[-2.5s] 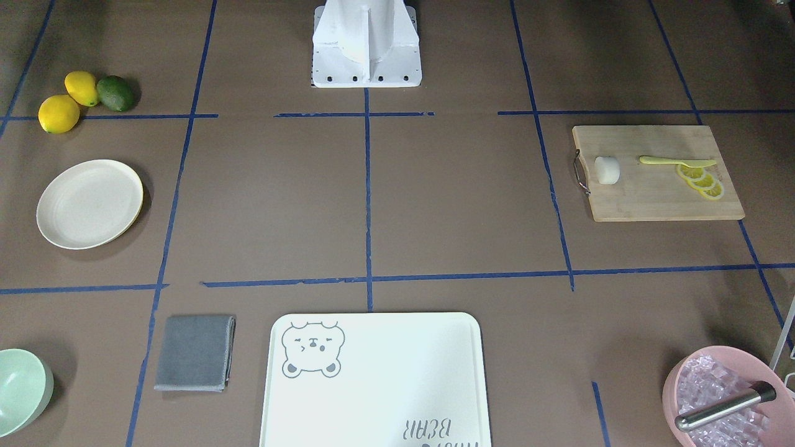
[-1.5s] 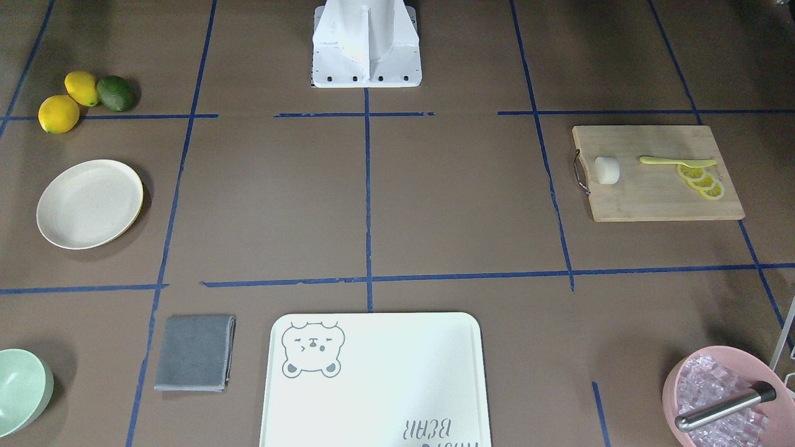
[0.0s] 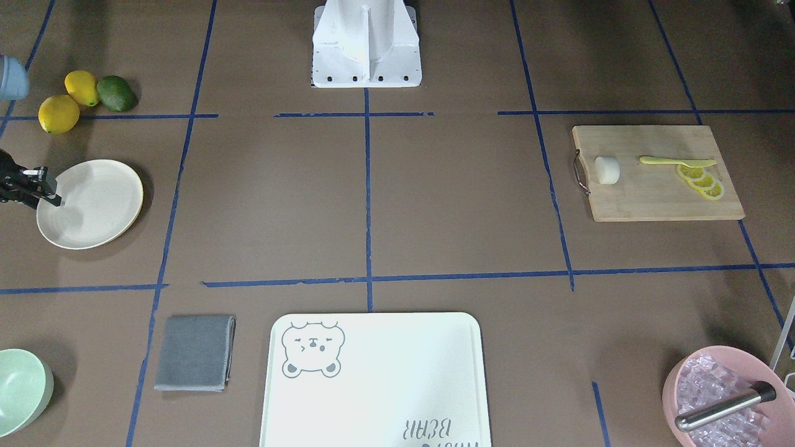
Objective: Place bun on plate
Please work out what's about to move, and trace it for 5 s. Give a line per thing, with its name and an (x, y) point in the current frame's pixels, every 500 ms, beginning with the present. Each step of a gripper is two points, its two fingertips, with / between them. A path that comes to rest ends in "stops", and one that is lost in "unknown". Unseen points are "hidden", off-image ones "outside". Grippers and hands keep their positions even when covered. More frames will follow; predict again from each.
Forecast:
round white plate: (89, 204) (110, 206) (138, 209) (253, 216) (343, 210) (381, 210) stops
robot's left gripper: outside outside outside outside outside outside outside outside outside/(791, 168) outside/(791, 177) outside/(786, 182)
robot's right gripper: (57, 201)/(32, 204) (54, 203)/(51, 204) (106, 221)/(104, 222) (246, 218)/(244, 219) (326, 204)/(324, 204) (340, 205)/(332, 205) (321, 223)/(281, 220) (197, 253)/(143, 257) (16, 244)/outside outside outside

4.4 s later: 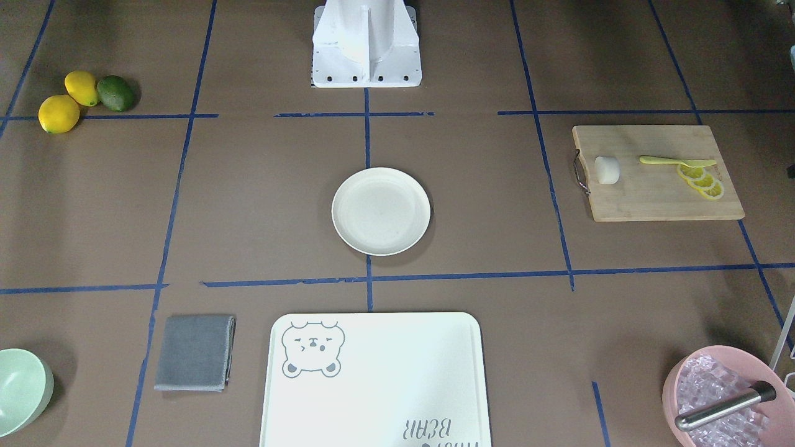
small white bun: (606, 170) (606, 170) (606, 170) (606, 170) (606, 170) (605, 170) (589, 178) (565, 186) (481, 202) (424, 207) (375, 208)
robot's left gripper: outside/(791, 175) outside/(791, 181) (758, 204)/(712, 191) (666, 186)/(625, 180) (636, 172)/(597, 167) (626, 172)/(594, 169) (610, 173)/(596, 171) (576, 187)/(562, 184) (499, 203)/(483, 203) (397, 204)/(381, 206) (377, 205)/(357, 207)

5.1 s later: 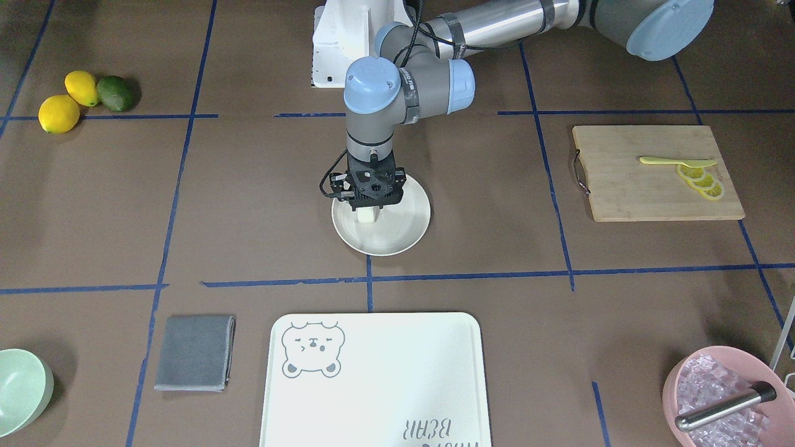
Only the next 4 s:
robot's left gripper: (379, 205)/(355, 207) (419, 203)/(375, 203) (584, 192)/(537, 181) (773, 177)/(723, 162) outside outside stops

